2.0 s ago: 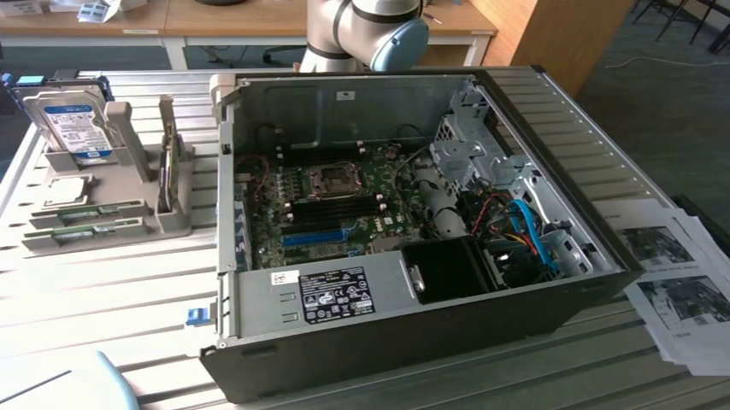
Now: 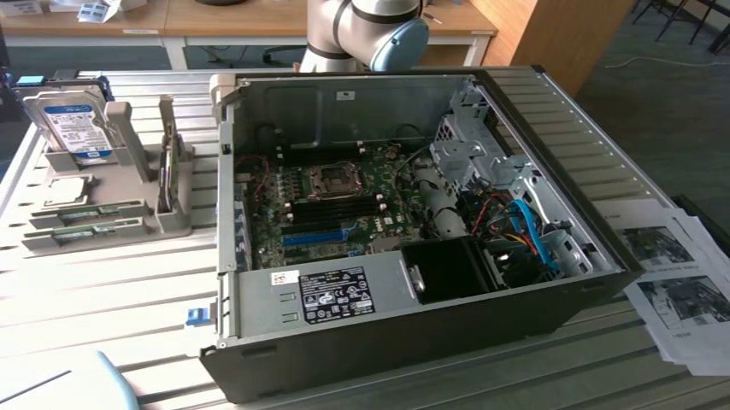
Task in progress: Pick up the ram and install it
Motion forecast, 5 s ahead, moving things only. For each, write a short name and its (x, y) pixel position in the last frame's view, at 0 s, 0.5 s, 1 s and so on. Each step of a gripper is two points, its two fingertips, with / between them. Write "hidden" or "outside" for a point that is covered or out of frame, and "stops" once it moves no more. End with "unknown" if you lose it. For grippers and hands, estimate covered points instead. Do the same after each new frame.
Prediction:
gripper: (86, 121)/(86, 121) (89, 125)/(89, 125) (92, 131)/(92, 131) (96, 137)/(96, 137) (99, 143)/(99, 143) (102, 148)/(102, 148) (106, 156)/(106, 156) stops

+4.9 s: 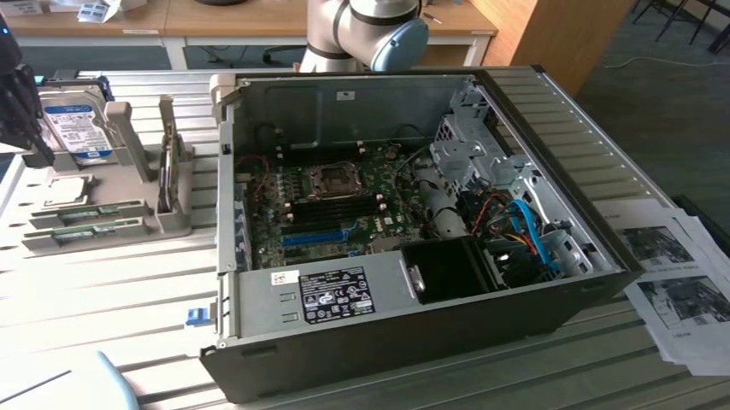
gripper: (108, 160)/(108, 160) (110, 163)/(110, 163) (112, 166)/(112, 166) (114, 171)/(114, 171) (117, 176)/(117, 176) (120, 181)/(120, 181) (122, 185)/(122, 185) (124, 188)/(124, 188) stops

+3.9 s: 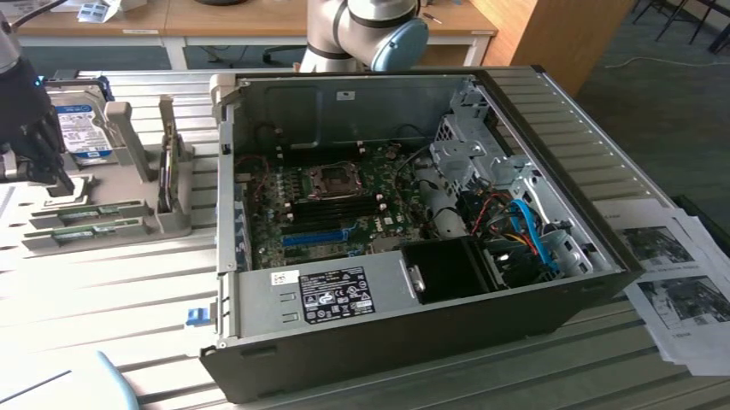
gripper: (124, 188)/(124, 188) (124, 188)/(124, 188) (126, 185)/(122, 192) (126, 186)/(123, 192) (128, 189)/(124, 195) (130, 193)/(126, 199) stops

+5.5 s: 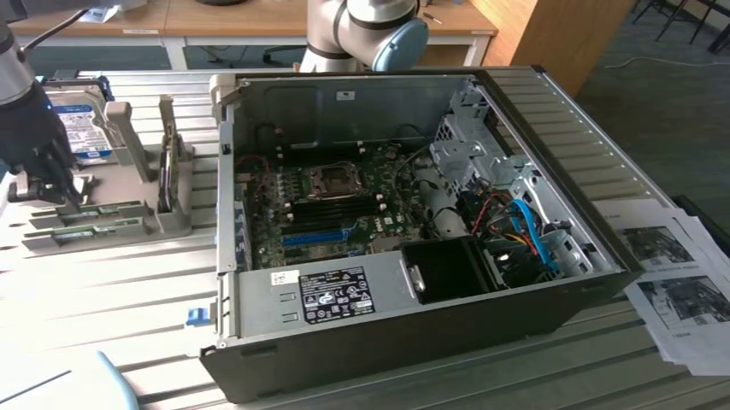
gripper: (131, 200)/(128, 206) (133, 203)/(130, 210) (133, 204)/(130, 210) (136, 204)/(133, 211) (142, 204)/(139, 211) (145, 205)/(142, 211) stops

